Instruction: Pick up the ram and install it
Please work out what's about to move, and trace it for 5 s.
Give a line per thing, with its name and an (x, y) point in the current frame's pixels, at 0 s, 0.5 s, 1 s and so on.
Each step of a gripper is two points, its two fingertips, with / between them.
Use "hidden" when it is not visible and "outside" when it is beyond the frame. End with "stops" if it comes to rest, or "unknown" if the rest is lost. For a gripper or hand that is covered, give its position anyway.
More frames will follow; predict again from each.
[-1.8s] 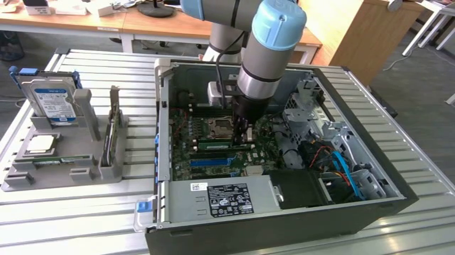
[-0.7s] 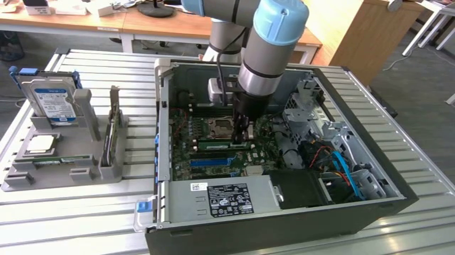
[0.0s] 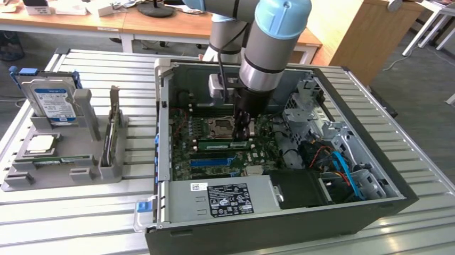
black robot gripper: (238, 141)/(237, 136) (239, 139)/(238, 134) (240, 137)/(239, 132) (240, 136)/(240, 131) (240, 135)/(240, 130) (240, 135)/(240, 130) (240, 135)/(240, 131) (240, 134)/(240, 132) (240, 134)/(240, 132) (242, 134)/(241, 132) (246, 134)/(245, 132)

